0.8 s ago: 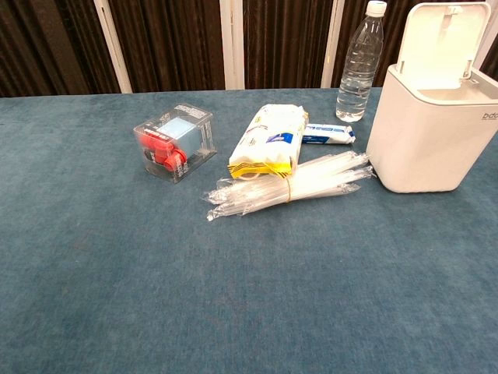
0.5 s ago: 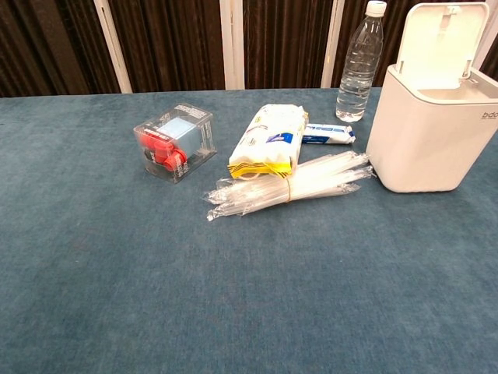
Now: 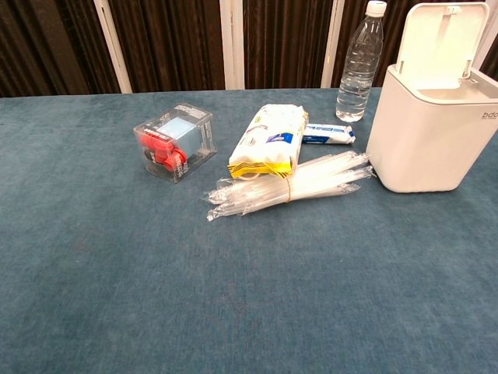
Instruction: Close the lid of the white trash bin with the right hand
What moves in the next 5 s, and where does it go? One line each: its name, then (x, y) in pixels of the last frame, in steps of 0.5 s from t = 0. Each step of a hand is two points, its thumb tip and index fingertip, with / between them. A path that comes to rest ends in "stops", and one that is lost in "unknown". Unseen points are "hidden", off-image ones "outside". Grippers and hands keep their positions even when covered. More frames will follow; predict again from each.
white trash bin lid: (441, 44) (441, 44) (441, 44) (441, 44) (448, 46) (447, 61) (447, 75) (445, 82) stops
right hand: outside outside outside (485, 13)/(465, 9) (485, 22)/(459, 26) (486, 37)/(452, 51) (489, 56)/(451, 72) (487, 74)/(447, 86) (485, 81)/(444, 91) (487, 84)/(446, 93) outside

